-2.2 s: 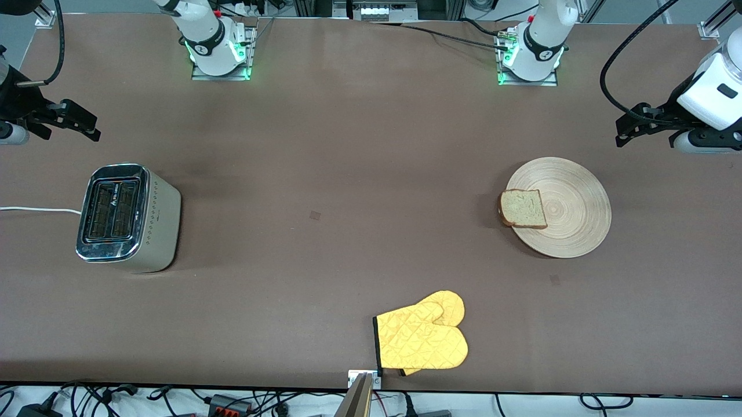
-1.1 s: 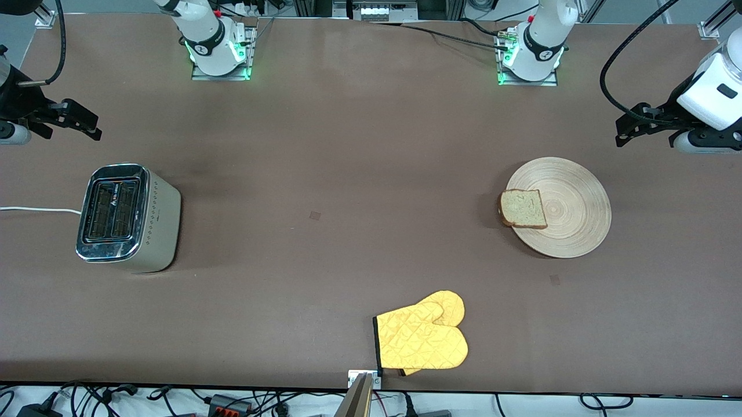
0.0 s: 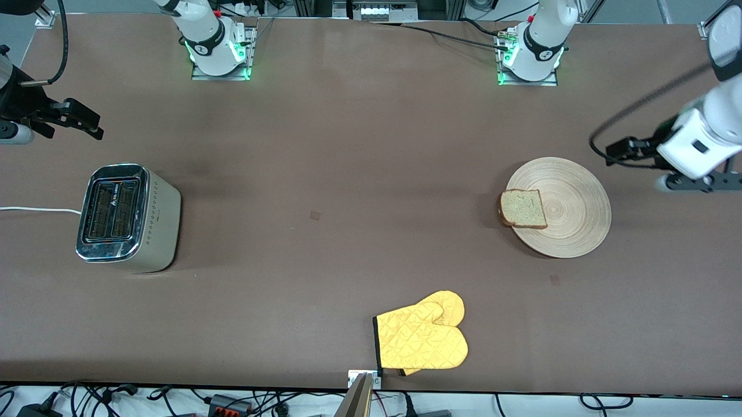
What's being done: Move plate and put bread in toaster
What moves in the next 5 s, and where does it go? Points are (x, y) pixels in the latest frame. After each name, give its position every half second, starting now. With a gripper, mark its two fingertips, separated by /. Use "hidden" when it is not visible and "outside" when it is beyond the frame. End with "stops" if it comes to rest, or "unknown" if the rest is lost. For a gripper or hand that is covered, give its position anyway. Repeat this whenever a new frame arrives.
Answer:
round wooden plate: (558, 207) (558, 207) (558, 207) (558, 207) (558, 207) (558, 207) (556, 208) (537, 217) (488, 227) (423, 225) (388, 216)
slice of bread: (523, 209) (523, 209) (523, 209) (523, 209) (523, 209) (523, 209) (519, 209) (497, 216) (446, 224) (382, 224) (348, 214)
robot's left gripper: (609, 162)/(653, 162) (650, 186)/(684, 180) (661, 194)/(681, 191) (636, 201)/(645, 199) (610, 204)/(612, 206) (598, 202)/(599, 208) (594, 204)/(594, 206) (588, 211)/(588, 212) (531, 228)/(532, 228) (459, 221)/(460, 222) (423, 212)/(424, 213)
robot's right gripper: (57, 132)/(102, 134) (58, 132)/(102, 134) (78, 139)/(122, 139) (137, 169)/(178, 162) (178, 179)/(219, 167) (187, 192)/(226, 181) (194, 191)/(233, 179) (193, 192)/(232, 180) stops

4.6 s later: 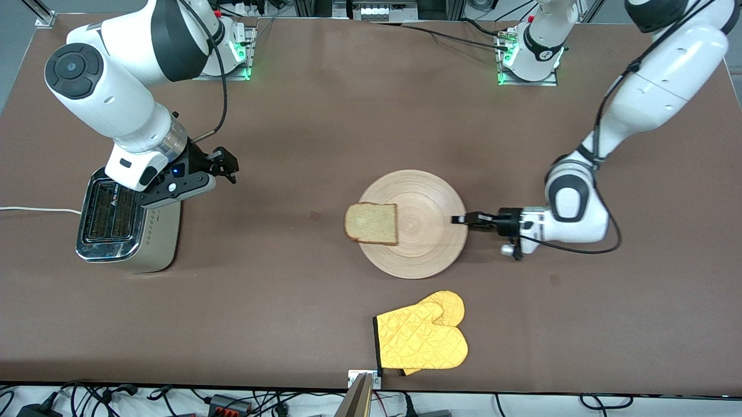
round wooden plate: (412, 224) (384, 214) stops
slice of bread: (371, 224) (344, 212) (347, 212) (348, 212) (348, 212) (348, 212) (352, 215) (306, 209) (228, 197) (141, 189) (102, 195)
robot's left gripper: (450, 220)/(451, 221) (423, 212)/(424, 213) (441, 218)/(448, 224) (506, 217)/(513, 231) (559, 215)/(574, 229) (554, 219)/(588, 230) (520, 219)/(558, 221) (540, 220)/(580, 222) (605, 195)/(651, 199) (621, 168)/(671, 171) (618, 162)/(664, 164)
robot's right gripper: (193, 191)/(232, 179) (190, 187)/(229, 176) (227, 204)/(260, 195) (273, 211)/(303, 208) (311, 210)/(338, 210) (316, 208)/(342, 210) (330, 212)/(336, 213) (303, 206)/(306, 206) (202, 188)/(206, 188) (125, 180)/(129, 180) (71, 184)/(76, 185)

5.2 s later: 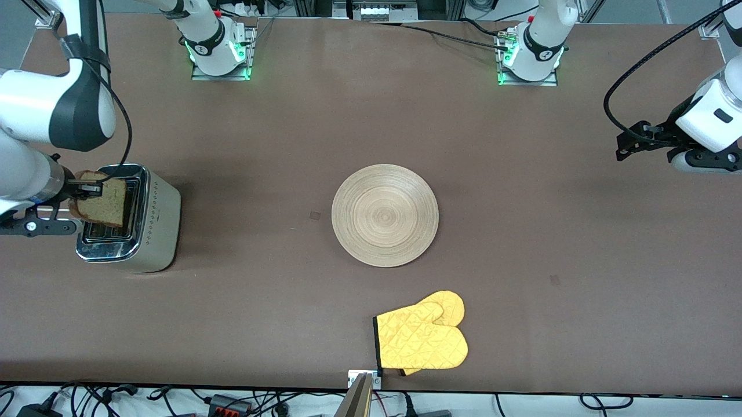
slice of bread: (99, 199) (102, 205) (107, 203) (110, 204) (121, 207) stops
robot's right gripper: (80, 191)/(85, 191) (85, 197)/(89, 198) (91, 197)/(96, 197) (92, 198)/(102, 198) (80, 197)/(120, 199) (62, 185)/(108, 187) (72, 184)/(116, 186) (64, 188)/(108, 189) (38, 190)/(84, 191) (44, 182)/(90, 183) (62, 163)/(105, 164)

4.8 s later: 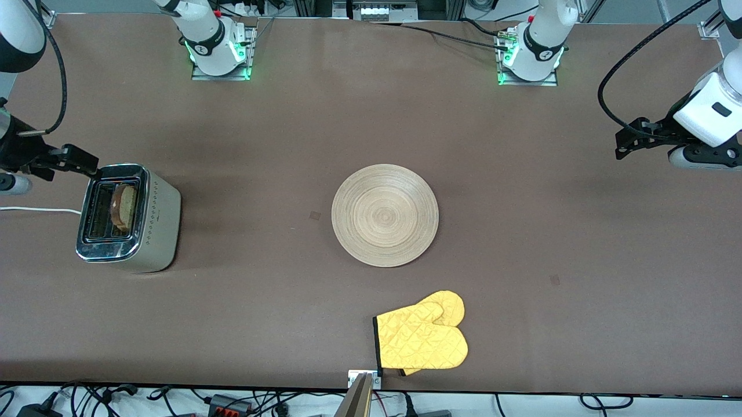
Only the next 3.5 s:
robot's right gripper: (57, 173)/(101, 174) (56, 149)/(100, 150) (56, 145)/(100, 146) (57, 144)/(101, 145) (57, 140)/(101, 140) stops

